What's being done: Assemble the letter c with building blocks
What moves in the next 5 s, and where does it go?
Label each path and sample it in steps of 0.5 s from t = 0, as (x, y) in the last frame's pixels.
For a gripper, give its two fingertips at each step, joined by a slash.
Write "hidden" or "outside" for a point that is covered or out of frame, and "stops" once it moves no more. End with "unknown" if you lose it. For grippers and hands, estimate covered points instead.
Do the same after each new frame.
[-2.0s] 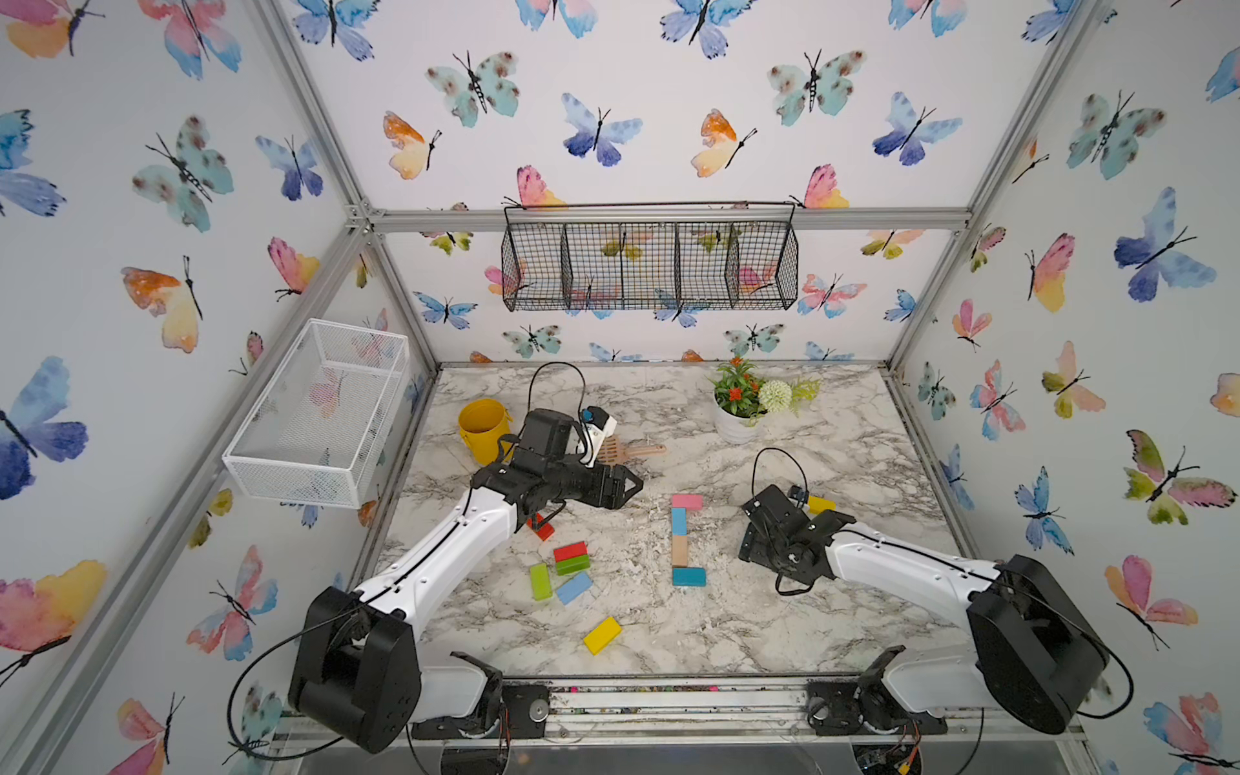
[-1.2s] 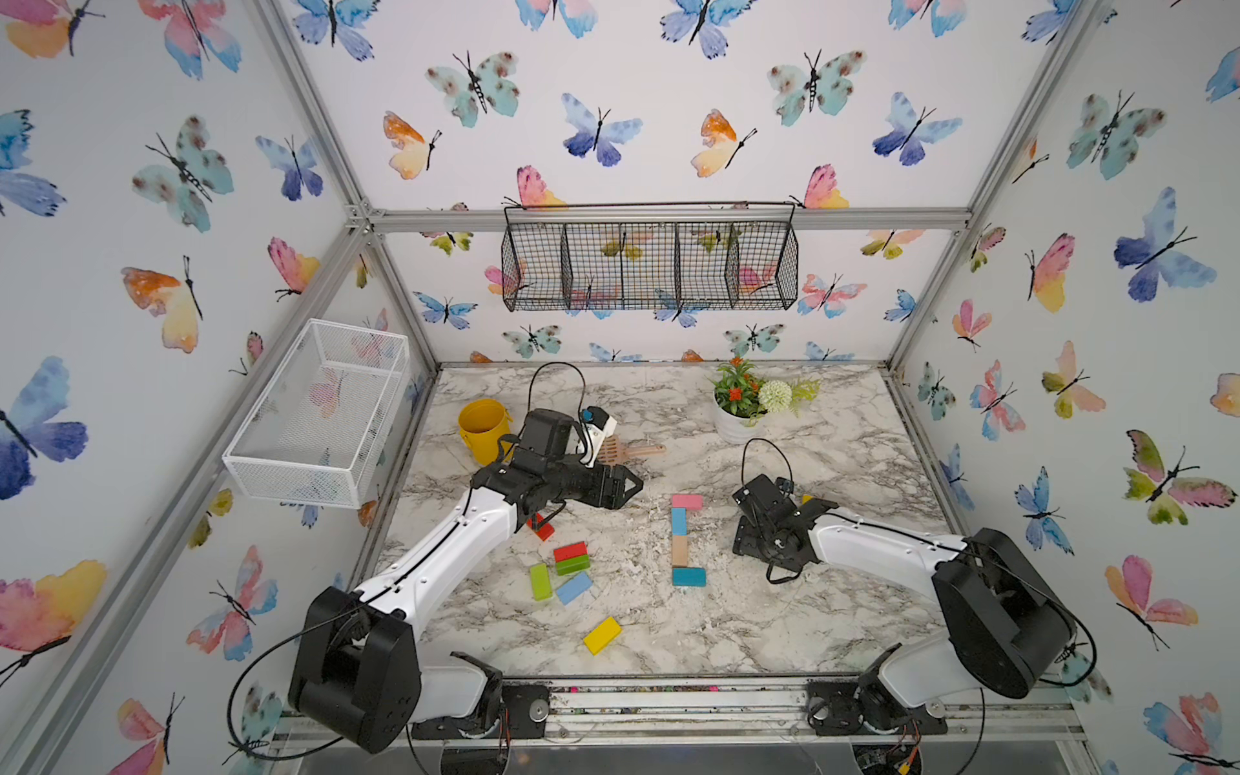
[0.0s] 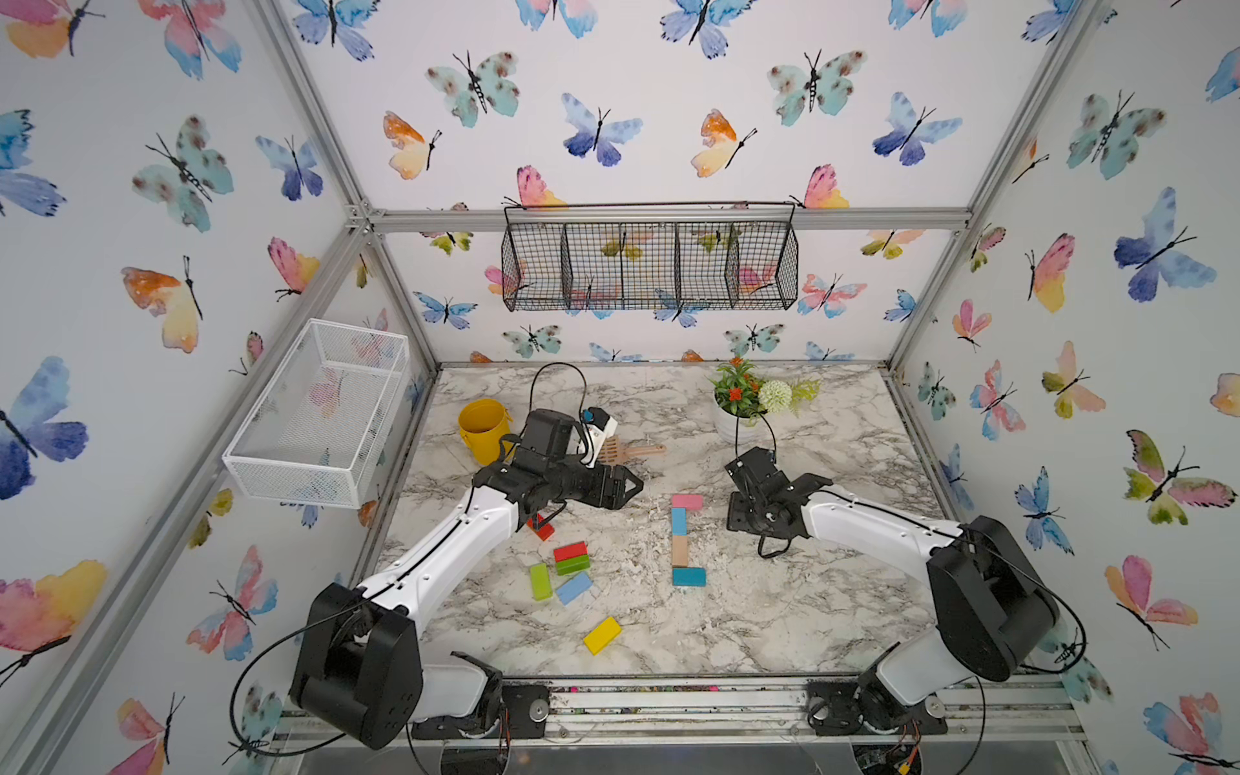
right gripper: (728, 529)/(732, 515) (719, 510)/(719, 496) (713, 510)/(713, 496) (711, 510)/(711, 496) (709, 510)/(709, 496) (710, 507)/(710, 493) (715, 505)/(715, 491) stops

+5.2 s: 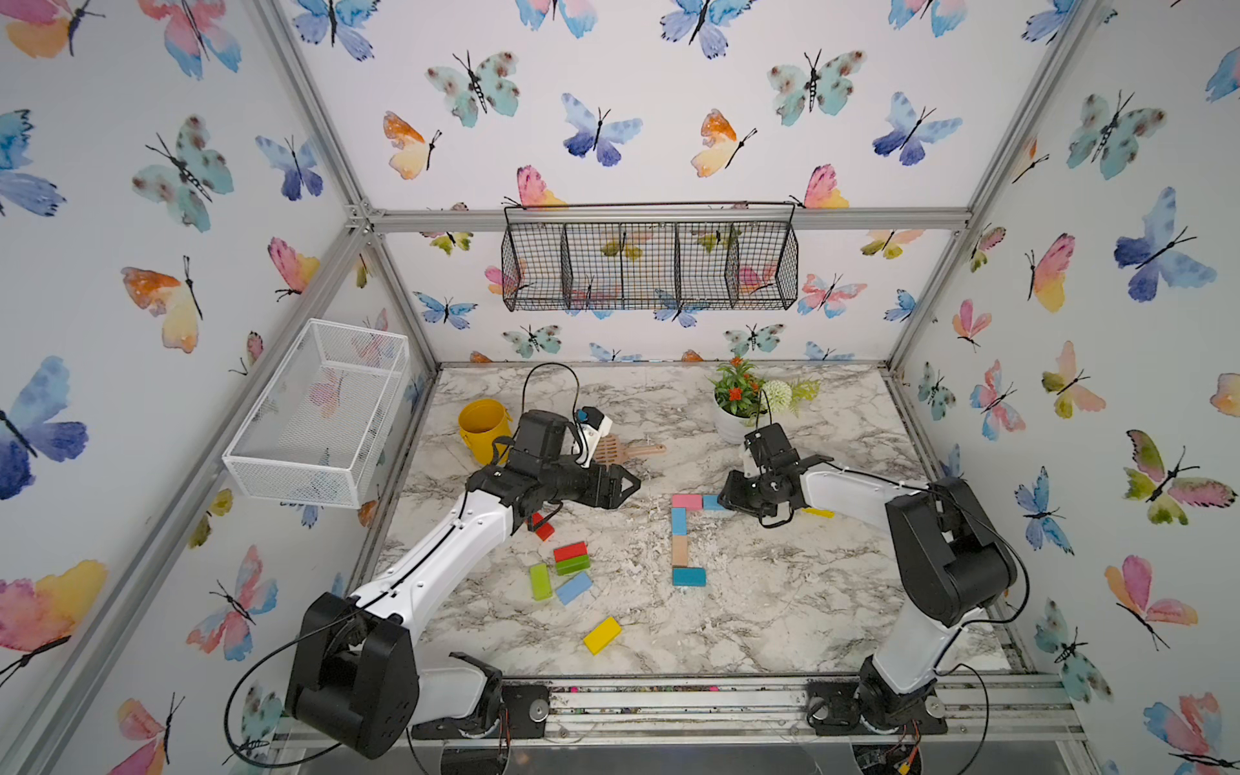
right gripper: (721, 504)/(721, 496) (723, 501)/(723, 492) (724, 498)/(724, 489) (753, 497)/(757, 486) (779, 498)/(784, 486) (787, 503)/(793, 489) (796, 508)/(802, 492) (800, 510)/(806, 496) (798, 508)/(804, 496) (797, 506)/(800, 494) (790, 525)/(790, 513)

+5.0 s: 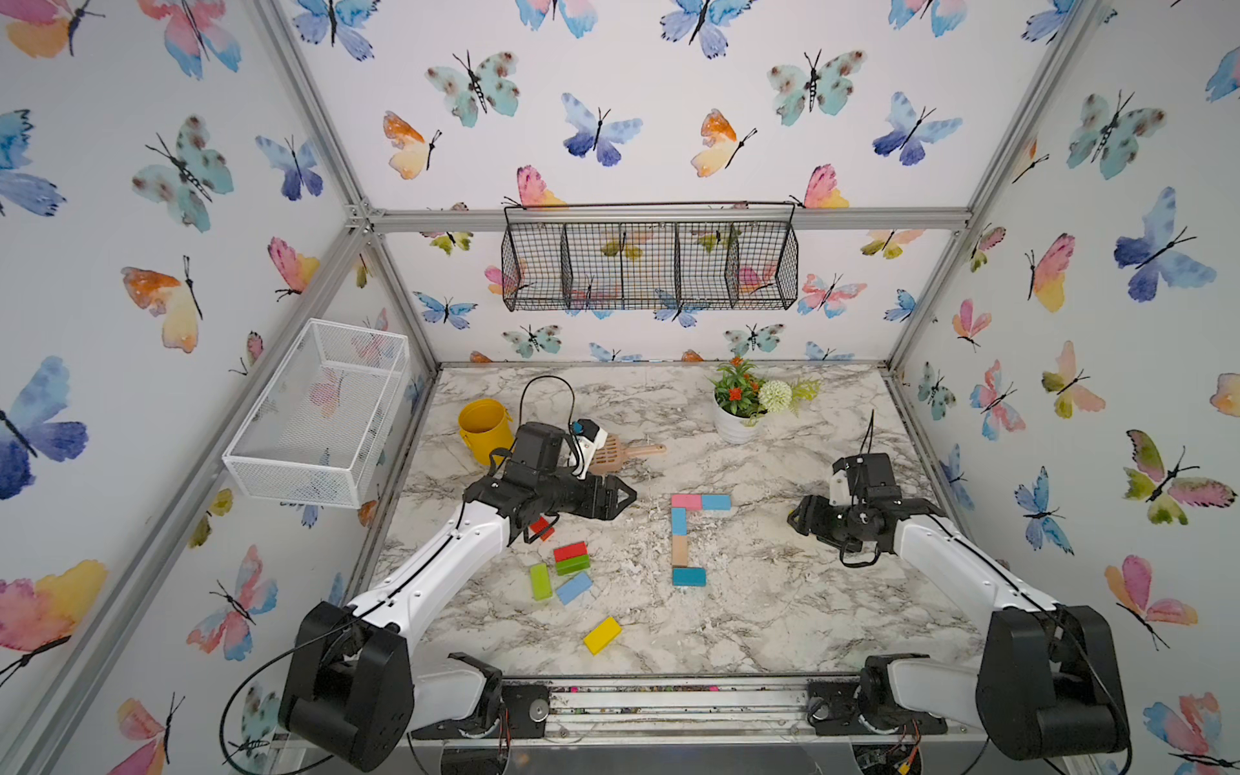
yellow block: hidden (771, 548) (742, 565) (729, 573) stops
right gripper: (790, 525)/(790, 513) (759, 554)/(759, 541) (731, 572)/(731, 559) (718, 580)/(718, 566) (716, 581)/(716, 566) (714, 581)/(714, 566) (718, 580)/(717, 564) (723, 577)/(721, 561) stops

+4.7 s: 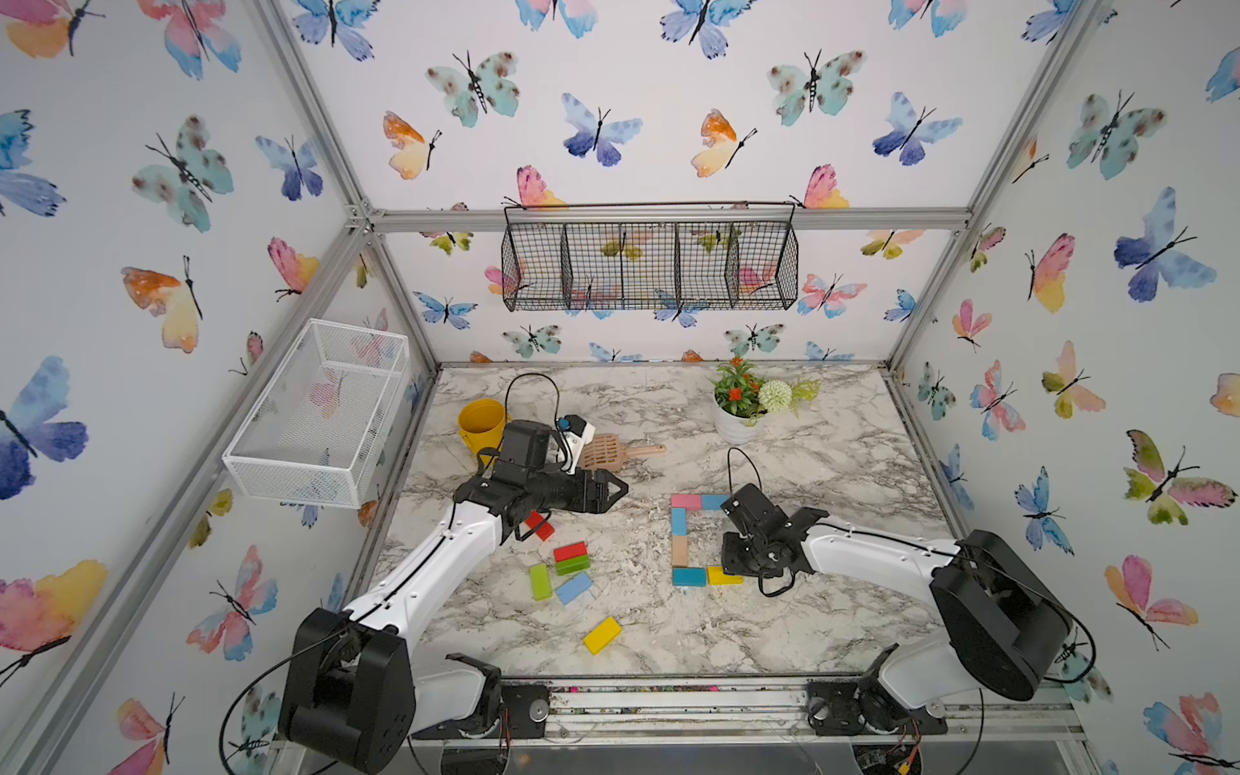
left gripper: (628, 490)/(624, 482) (628, 490)/(624, 482) (628, 490)/(624, 482) (628, 490)/(624, 482) (628, 490)/(624, 482) (628, 490)/(624, 482) (627, 491)/(623, 483) (619, 494)/(616, 485) (593, 501)/(594, 487) (585, 532)/(585, 513) (586, 561)/(583, 542)
right gripper: (725, 572)/(725, 562) (729, 574)/(727, 564) (733, 577)/(732, 568) (736, 582)/(734, 572) (736, 587)/(734, 577) (733, 586)/(731, 576) (731, 582)/(729, 572) (728, 566)/(725, 556) (710, 545)/(704, 532) (700, 541)/(691, 528) (699, 547)/(689, 533)

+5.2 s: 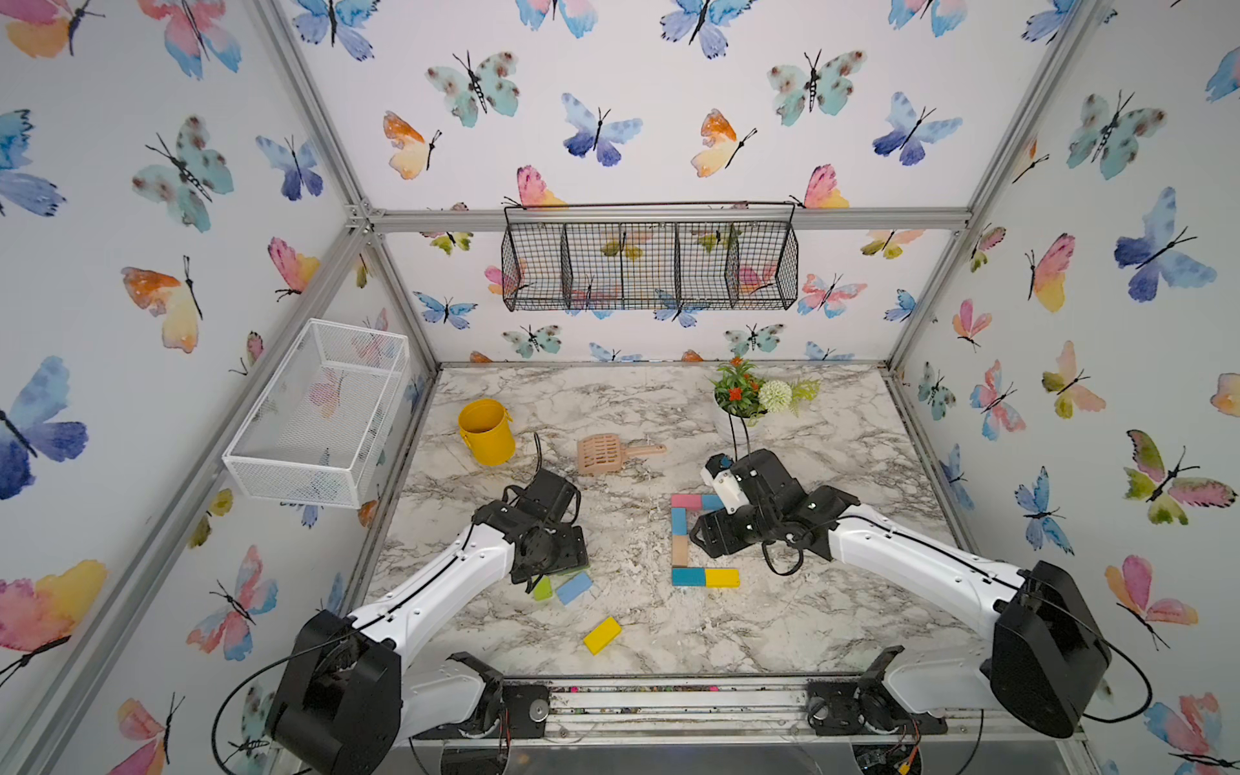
left gripper: (585, 568)/(581, 550) (592, 569)/(588, 554) (592, 572)/(588, 557) (590, 572)/(586, 557) (591, 569)/(587, 555) (592, 567)/(589, 553) (609, 545)/(610, 530) (632, 523)/(642, 507) (645, 529)/(669, 510) (654, 533)/(682, 512) (665, 534)/(694, 513)
right gripper: (699, 548)/(690, 535) (699, 550)/(690, 537) (700, 551)/(691, 537) (702, 553)/(693, 538) (703, 556)/(695, 541) (705, 559)/(697, 544) (698, 553)/(702, 536) (688, 546)/(703, 526) (681, 545)/(691, 521) (679, 540)/(689, 514) (681, 532)/(685, 514)

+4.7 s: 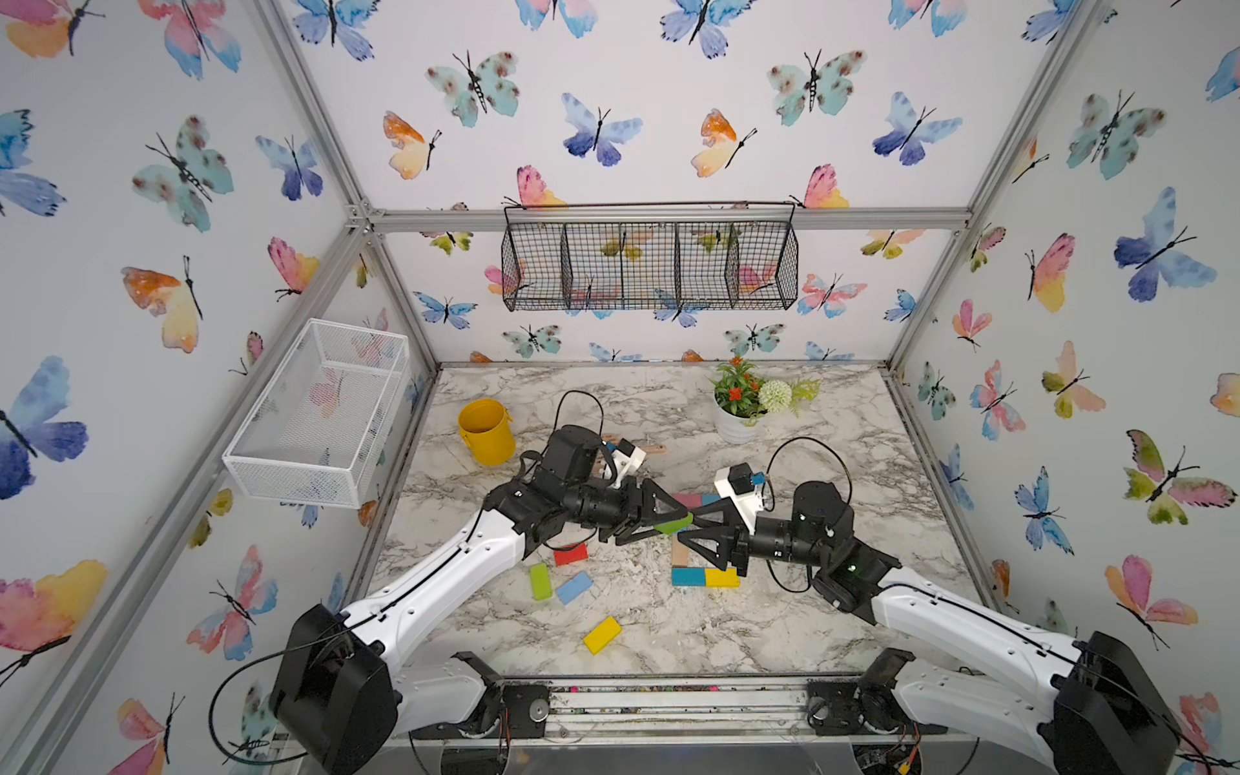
green block: (672, 525) (678, 527) (680, 525) (723, 513) (794, 477) (787, 489) (779, 501) (778, 506) stops
left gripper: (659, 533)/(690, 512) (668, 535)/(696, 513) (663, 537)/(701, 506) (655, 496)/(665, 486) (643, 500)/(649, 490) (642, 505)/(647, 496) (640, 510)/(646, 502) (639, 511)/(644, 503) (637, 509)/(640, 501) (634, 507)/(636, 498) (631, 502)/(631, 493)
right gripper: (678, 537)/(688, 512) (682, 529)/(684, 515) (684, 527)/(686, 517) (728, 519)/(721, 508) (798, 482)/(792, 467) (791, 489)/(783, 478) (783, 496)/(774, 489) (785, 499)/(773, 495) (787, 506)/(774, 499) (787, 514)/(774, 503) (782, 520)/(772, 503)

